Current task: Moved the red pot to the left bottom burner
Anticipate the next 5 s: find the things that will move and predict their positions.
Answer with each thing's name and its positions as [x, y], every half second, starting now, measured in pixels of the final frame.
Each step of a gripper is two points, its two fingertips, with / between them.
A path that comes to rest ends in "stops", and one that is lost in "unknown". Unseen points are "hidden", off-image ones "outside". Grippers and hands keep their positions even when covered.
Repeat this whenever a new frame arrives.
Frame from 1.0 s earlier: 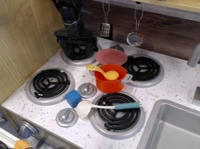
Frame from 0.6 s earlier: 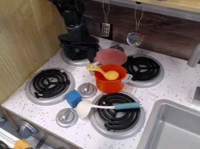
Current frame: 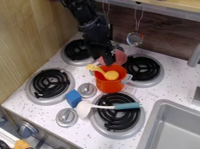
red pot: [110, 78] [110, 78] [110, 78] [110, 78] [108, 78] [99, 76] [87, 68] [75, 60] [65, 60] [58, 68] [56, 68]
yellow spoon: [104, 72] [104, 72] [104, 72] [104, 72] [100, 74] [89, 74] [78, 67] [67, 59] [60, 59] [53, 68] [50, 69]
black robot gripper: [95, 59]/[109, 65] [98, 66]/[111, 75] [100, 73]/[114, 85] [102, 79]/[116, 93] [105, 81]/[114, 92] [107, 82]/[110, 86] [97, 74]/[100, 77] [86, 65]/[89, 68] [77, 63]/[81, 66] [70, 72]/[73, 74] [64, 71]/[71, 74]

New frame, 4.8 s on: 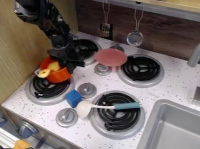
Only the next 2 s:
black robot gripper: [67, 71]/[71, 74] [59, 70]/[73, 74] [61, 68]/[80, 73] [75, 65]/[94, 71] [90, 61]/[108, 68]

